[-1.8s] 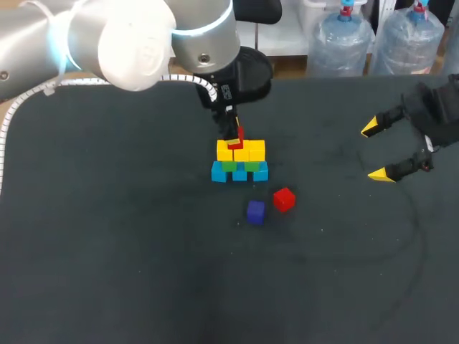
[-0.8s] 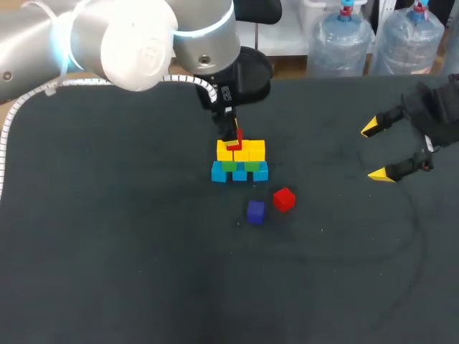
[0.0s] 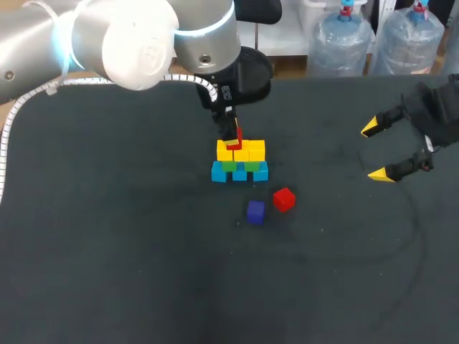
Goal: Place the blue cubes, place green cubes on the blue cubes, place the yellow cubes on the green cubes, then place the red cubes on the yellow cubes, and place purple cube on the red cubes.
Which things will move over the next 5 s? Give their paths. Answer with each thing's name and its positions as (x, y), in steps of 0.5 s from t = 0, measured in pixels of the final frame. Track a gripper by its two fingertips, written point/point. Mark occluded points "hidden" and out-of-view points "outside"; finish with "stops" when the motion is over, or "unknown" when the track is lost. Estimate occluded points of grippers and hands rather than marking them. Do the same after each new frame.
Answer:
robot's left gripper: (233, 129)/(233, 141) (232, 129)/(232, 141) (232, 129)/(233, 141) (232, 125)/(233, 144) (232, 102)/(236, 136) (190, 99)/(205, 134) (147, 128)/(172, 164) (107, 143)/(138, 179) (98, 147)/(131, 183) stops
robot's right gripper: (371, 174)/(365, 135) (371, 174)/(365, 135) (371, 174)/(365, 135) (371, 174)/(365, 135) (371, 174)/(365, 135) (371, 174)/(365, 135) (371, 174)/(365, 135) (371, 174)/(365, 135) (371, 174)/(365, 135) (371, 184)/(361, 144) (371, 200)/(344, 162)

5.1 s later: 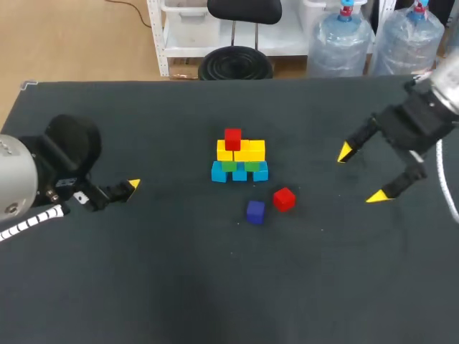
red cube: (284, 200) (284, 200) (284, 200) (284, 200) (284, 201) (286, 197) (295, 173) (302, 145) (282, 141) (273, 136) (265, 137)
robot's right gripper: (367, 199)/(341, 162) (335, 204)/(309, 170) (315, 208)/(288, 176) (304, 208)/(277, 179) (298, 208)/(278, 186) (292, 204)/(282, 194) (297, 184)/(290, 174) (307, 145)/(304, 134) (286, 143)/(285, 131) (275, 137)/(275, 127) (265, 137)/(265, 127)

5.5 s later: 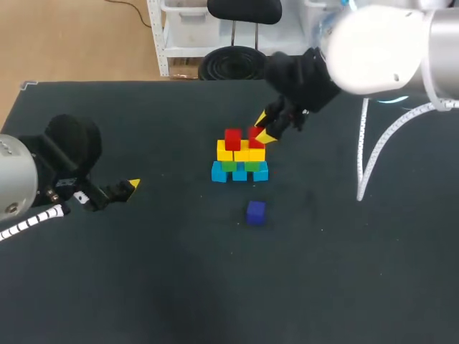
robot's right gripper: (260, 139)/(260, 129) (257, 140)/(256, 130) (255, 141)/(254, 130) (255, 141)/(254, 130) (254, 141)/(253, 131) (253, 142)/(252, 131) (253, 144)/(253, 125) (272, 139)/(274, 107) (293, 172)/(295, 139) (285, 225)/(289, 187) (268, 233)/(274, 196)

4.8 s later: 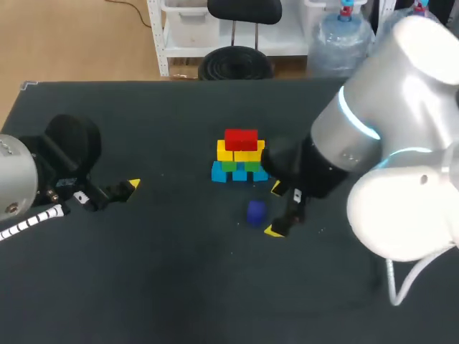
purple cube: (255, 212) (255, 212) (255, 212) (255, 212) (255, 213) (254, 209) (261, 190) (270, 164) (265, 151) (260, 137) (251, 130)
robot's right gripper: (272, 231)/(278, 194) (267, 229)/(272, 196) (261, 227)/(264, 201) (260, 224)/(264, 202) (260, 221)/(263, 203) (260, 218)/(262, 206) (264, 200)/(266, 188) (279, 163)/(278, 151) (272, 150)/(271, 137) (267, 143)/(266, 130) (254, 134)/(254, 122)

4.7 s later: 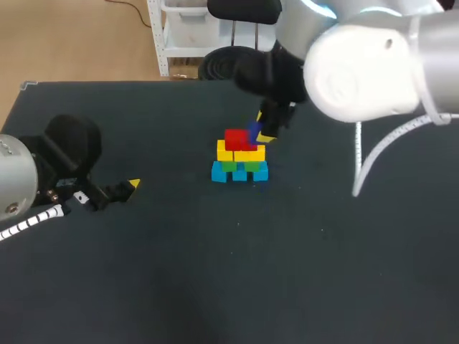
purple cube: (257, 133) (247, 128) (243, 128) stops
robot's right gripper: (262, 139)/(262, 126) (253, 132)/(252, 121) (249, 132)/(248, 121) (247, 133)/(246, 122) (247, 133)/(247, 122) (246, 133)/(246, 122) (246, 133)/(246, 122) (246, 134)/(246, 123) (247, 135)/(246, 120) (245, 135)/(244, 104) (272, 114)/(279, 80)

